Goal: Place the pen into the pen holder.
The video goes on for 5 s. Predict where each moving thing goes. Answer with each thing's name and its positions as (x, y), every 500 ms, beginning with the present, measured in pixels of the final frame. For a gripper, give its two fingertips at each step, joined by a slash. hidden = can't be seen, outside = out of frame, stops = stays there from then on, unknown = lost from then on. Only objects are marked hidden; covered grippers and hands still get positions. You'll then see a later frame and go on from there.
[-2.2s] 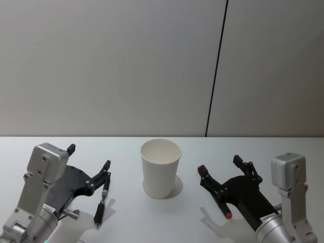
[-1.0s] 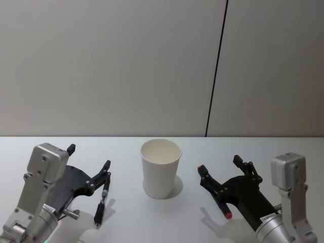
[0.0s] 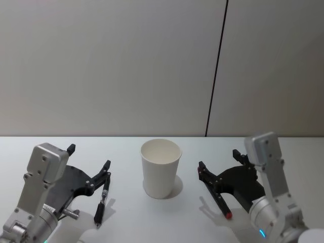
robot's right gripper: (202, 163)/(235, 151) (206, 163)/(237, 151) (201, 173)/(230, 162) (193, 178)/(222, 168) (188, 182)/(216, 172) (186, 183)/(215, 174) (188, 182)/(211, 175) (190, 182)/(210, 176) (191, 182)/(209, 177) (193, 182)/(208, 178) (194, 181)/(206, 178)

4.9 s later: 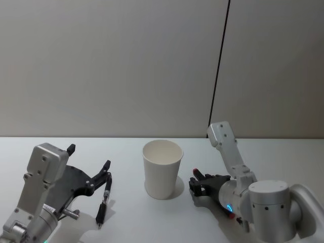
black marker with red ends: (213, 193) (213, 193) (211, 194) (209, 192) (208, 189) (210, 167) (214, 140) (218, 117) (200, 114) (175, 111) (166, 112)
robot's right gripper: (194, 181)/(206, 178) (195, 181)/(205, 178) (197, 181)/(204, 179) (197, 181)/(204, 179) (196, 176)/(202, 174) (196, 150)/(203, 148) (204, 119)/(211, 118) (213, 91)/(221, 90) (194, 90)/(201, 89) (165, 88)/(172, 86) (154, 90)/(161, 87)

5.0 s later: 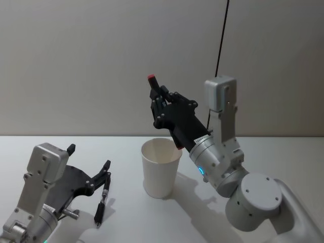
black marker with red ends: (166, 112) (166, 123) (166, 126) (165, 129) (164, 130) (161, 122) (156, 124) (151, 125) (151, 120) (150, 117) (149, 115)
white paper cup: (161, 169) (161, 169) (158, 167) (155, 165) (152, 163) (152, 163) (151, 162) (147, 160) stops
robot's right gripper: (154, 90)/(161, 87) (153, 102)/(161, 99) (152, 112)/(159, 109) (152, 115)/(159, 113) (152, 108)/(159, 105) (149, 98)/(156, 95) (144, 104)/(151, 101) (139, 104)/(146, 101) (139, 100)/(146, 97) (141, 88)/(149, 85) (136, 92)/(144, 89)

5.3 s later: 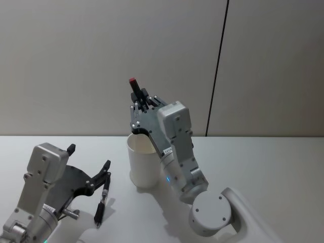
black marker with red ends: (148, 113) (145, 130) (141, 147) (142, 156) stops
robot's left gripper: (73, 145)/(106, 161) (73, 145)/(106, 161) (73, 145)/(106, 161) (73, 145)/(106, 161) (73, 145)/(106, 161) (73, 145)/(106, 161) (73, 145)/(106, 161) (73, 145)/(106, 161) (73, 145)/(106, 161) (73, 145)/(107, 161) (76, 151)/(109, 165)
robot's right gripper: (135, 93)/(142, 90) (135, 94)/(142, 91) (128, 96)/(148, 89) (123, 98)/(157, 86) (159, 81)/(192, 69) (189, 76)/(221, 64) (193, 91)/(225, 80) (198, 118)/(231, 107) (202, 144)/(235, 134) (203, 165)/(236, 155) (203, 167)/(236, 156)

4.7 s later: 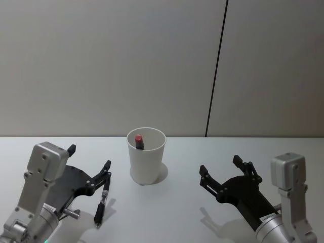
robot's left gripper: (73, 145)/(107, 161) (78, 155)/(111, 169) (86, 173)/(117, 186) (85, 186)/(115, 198) (82, 193)/(112, 206) (83, 194)/(111, 207) (84, 195)/(110, 207) (86, 196)/(109, 206) (87, 196)/(107, 206) (88, 197)/(106, 205) (89, 198)/(104, 205)

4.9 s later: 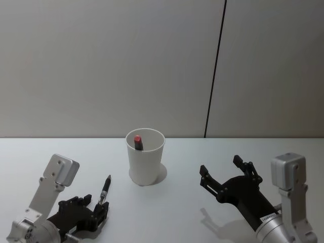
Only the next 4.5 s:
black ballpoint pen: (102, 201) (101, 201) (101, 200) (100, 200) (101, 199) (100, 199) (83, 197) (71, 184) (79, 162) (92, 139)
robot's left gripper: (89, 198)/(104, 205) (90, 199)/(103, 204) (91, 199)/(101, 204) (93, 200)/(99, 203) (93, 201)/(99, 203) (93, 200)/(99, 203) (75, 196)/(81, 199) (61, 187)/(68, 190) (62, 163)/(69, 166) (77, 140)/(84, 144)

